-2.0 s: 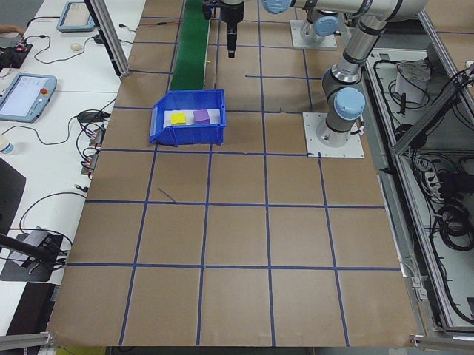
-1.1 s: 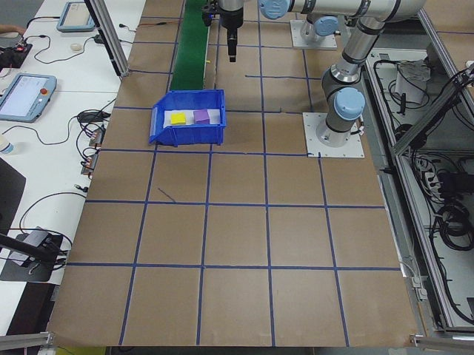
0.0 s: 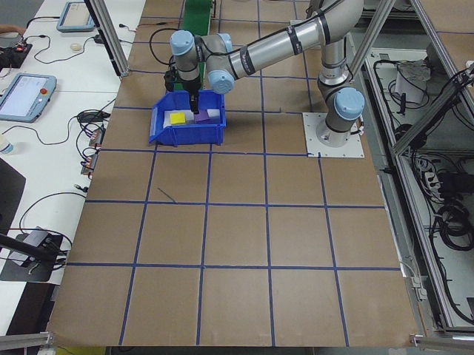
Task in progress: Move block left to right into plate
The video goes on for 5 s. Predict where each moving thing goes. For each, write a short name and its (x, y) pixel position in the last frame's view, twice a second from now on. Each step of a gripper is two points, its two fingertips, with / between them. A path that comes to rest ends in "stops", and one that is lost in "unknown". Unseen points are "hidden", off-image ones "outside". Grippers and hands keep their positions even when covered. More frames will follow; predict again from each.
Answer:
purple block: (201, 117) (200, 115) (198, 112) (194, 104) (189, 87) (184, 74) (185, 74) (185, 73) (186, 72) (186, 67) (187, 63)
robot's left gripper: (197, 113)/(197, 98) (203, 122)/(201, 111) (200, 122)/(200, 116) (196, 101)/(196, 94) (192, 74)/(193, 68) (183, 78)/(185, 72) (182, 82)/(186, 69) (182, 80)/(186, 66) (172, 75)/(176, 61) (169, 99)/(169, 85) (175, 117)/(173, 102)
robot's right gripper: outside outside outside outside outside outside outside (222, 6)/outside (200, 21)/(199, 14) (192, 31)/(191, 25) (190, 32)/(189, 26)

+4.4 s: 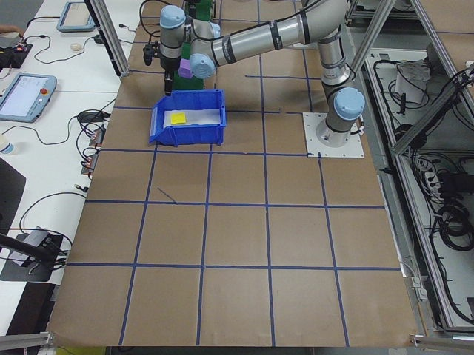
purple block: (186, 68) (187, 64) (187, 59) (188, 55) (189, 51) (190, 47) (190, 43) (191, 39) hidden hidden hidden
yellow block: (178, 120) (178, 120) (178, 120) (178, 120) (178, 120) (178, 121) (180, 107) (182, 92) (185, 76) (187, 69) (187, 70)
robot's left gripper: (168, 93)/(170, 79) (174, 115)/(172, 100) (176, 120)/(174, 106) (175, 125)/(173, 110) (173, 122)/(171, 107) (178, 125)/(177, 114) (178, 122)/(178, 115) (179, 100)/(180, 93) (186, 76)/(187, 70) (186, 74)/(188, 65) (185, 80)/(187, 66)
robot's right gripper: (192, 30)/(191, 24) (190, 32)/(190, 26) (188, 33)/(188, 28) (187, 34)/(189, 29) (186, 35)/(190, 30) (186, 36)/(191, 31) (186, 36)/(191, 31) (187, 37)/(191, 32) (187, 39)/(191, 34) (189, 34)/(190, 30) (194, 5)/outside

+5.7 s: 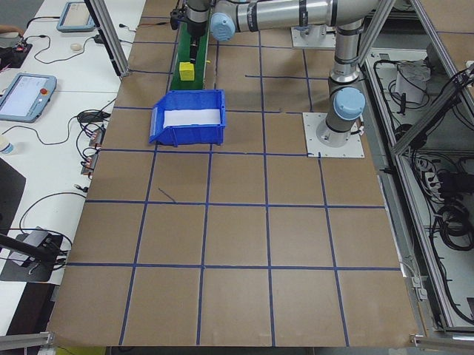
yellow block: (187, 71) (187, 67) (188, 63) (189, 58) (190, 54) (190, 50) (191, 46) (191, 42) (192, 38) (193, 35) (193, 31)
robot's left gripper: (193, 62)/(195, 48) (216, 57)/(217, 43) (227, 58)/(227, 43) stops
robot's right gripper: outside outside outside outside outside (197, 3)/outside (192, 15)/(194, 11) (191, 20)/(194, 16) (196, 25)/(199, 21) stops

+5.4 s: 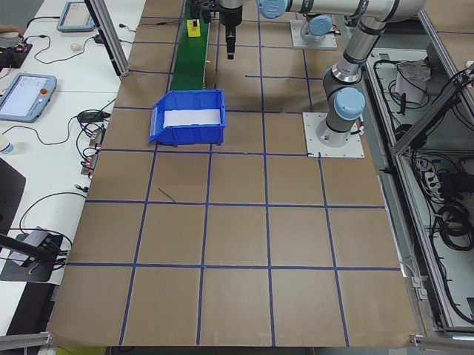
robot's right gripper: (195, 28)/(197, 24) (196, 26)/(195, 24) (205, 1)/outside outside outside outside outside outside outside outside outside

